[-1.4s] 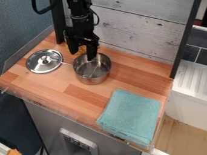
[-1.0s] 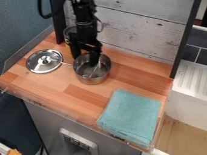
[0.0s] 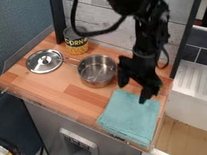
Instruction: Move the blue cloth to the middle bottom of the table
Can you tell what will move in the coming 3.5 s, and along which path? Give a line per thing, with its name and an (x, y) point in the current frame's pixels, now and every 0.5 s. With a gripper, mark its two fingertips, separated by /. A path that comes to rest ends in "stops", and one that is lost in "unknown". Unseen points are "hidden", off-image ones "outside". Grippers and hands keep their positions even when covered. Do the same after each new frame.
blue cloth: (130, 116) (130, 116) (130, 116) (115, 109) (85, 96) (74, 94) (69, 94) (65, 95)
steel pot: (96, 71) (96, 71) (96, 71) (94, 69) (82, 61) stops
black robot gripper: (122, 87)/(142, 103) (121, 96)/(141, 113) (121, 105)/(140, 122) (109, 100)/(124, 117) (80, 89)/(91, 103) (68, 87)/(78, 102) (61, 90)/(71, 104) (54, 94)/(65, 107)

